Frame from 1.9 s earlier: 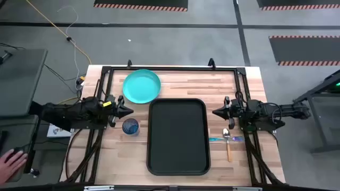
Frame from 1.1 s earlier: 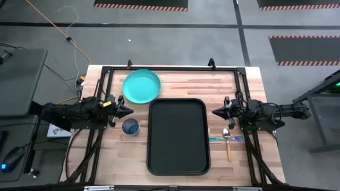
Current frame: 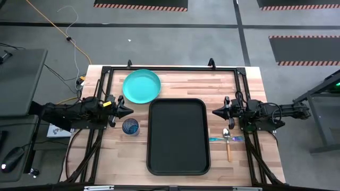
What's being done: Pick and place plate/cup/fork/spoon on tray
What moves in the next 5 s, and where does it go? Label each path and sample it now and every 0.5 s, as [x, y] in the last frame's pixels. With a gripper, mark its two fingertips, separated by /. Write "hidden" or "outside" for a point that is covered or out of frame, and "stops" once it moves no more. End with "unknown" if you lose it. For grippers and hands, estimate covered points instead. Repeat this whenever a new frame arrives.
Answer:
robot's left gripper: [133, 112]/[133, 112] [133, 112]/[133, 112] [133, 112]/[133, 112] [133, 112]/[133, 112] [133, 112]/[133, 112] [133, 112]/[133, 112] [133, 111]/[133, 111] [132, 96]/[133, 98] [138, 95]/[142, 101] [139, 99]/[140, 105] [139, 101]/[140, 107]

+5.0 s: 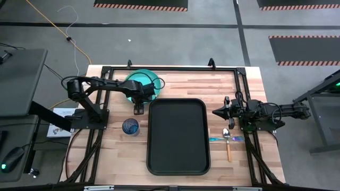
teal plate: [142, 86] [140, 82] [167, 82] [179, 119] [181, 125] [182, 132] stops
robot's left gripper: [139, 101]/[140, 107] [141, 95]/[141, 96] [161, 100]/[161, 100] [167, 141]/[167, 141] [171, 148]/[171, 148] [168, 149]/[168, 150] [168, 149]/[168, 150] [168, 148]/[168, 150] [168, 149]/[167, 151] [169, 148]/[168, 149] [168, 146]/[165, 151]

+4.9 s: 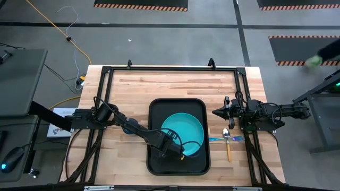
robot's left gripper: [169, 147]/[166, 151] [162, 140]/[158, 146] [173, 134]/[172, 140] [158, 122]/[156, 128] [153, 114]/[152, 120] [144, 117]/[143, 123] [128, 113]/[128, 118] [129, 117]/[130, 123] [129, 119]/[130, 125] [129, 120]/[130, 124] [130, 122]/[130, 122]

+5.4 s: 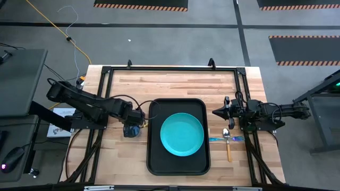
translucent blue cup: [132, 129] [142, 119] [152, 109] [158, 107] stops
robot's left gripper: [132, 122]/[132, 122] [143, 97]/[143, 97] [155, 97]/[155, 97] [159, 101]/[159, 101] [160, 102]/[160, 102] [160, 101]/[160, 102] [160, 101]/[160, 102] [159, 97]/[160, 103] [156, 92]/[158, 100] [162, 70]/[165, 78] [158, 65]/[159, 76]

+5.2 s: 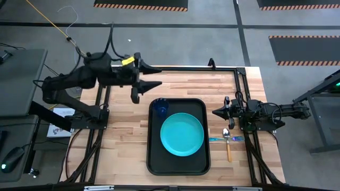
robot's left gripper: [162, 71]/[162, 82] [149, 80]/[148, 89] [145, 81]/[145, 89] [145, 80]/[144, 87] [145, 79]/[145, 86] [146, 81]/[145, 89] [137, 87]/[135, 96] [130, 86]/[128, 96] [131, 86]/[130, 96] [135, 89]/[134, 98] [135, 89]/[134, 98]
robot's right gripper: [212, 112]/[212, 112] [212, 112]/[212, 112] [212, 112]/[212, 112] [213, 109]/[213, 109] [228, 88]/[228, 88] [216, 89]/[216, 88] [197, 115]/[199, 114] [214, 134]/[218, 134] [226, 144]/[231, 144] stops

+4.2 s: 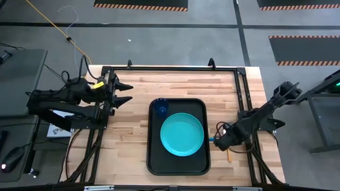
wooden-handled spoon: [228, 145] [228, 145] [228, 146] [226, 146] [211, 143] [189, 122] [172, 105] [169, 103] [168, 100] [160, 100] [152, 109]
robot's left gripper: [133, 88]/[132, 97] [135, 89]/[134, 98] [135, 89]/[134, 98] [135, 89]/[134, 98] [135, 89]/[134, 98] [136, 86]/[135, 94] [160, 109]/[157, 115] [170, 113]/[168, 118] [171, 114]/[171, 115] [162, 108]/[162, 109] [147, 122]/[147, 123]
robot's right gripper: [227, 144]/[231, 144] [227, 145]/[232, 144] [227, 145]/[229, 145] [227, 147]/[227, 147] [216, 148]/[216, 148] [187, 123]/[187, 123] [170, 107]/[170, 107] [168, 103]/[168, 103] [168, 104]/[168, 104] [172, 109]/[173, 106] [177, 104]/[179, 100]

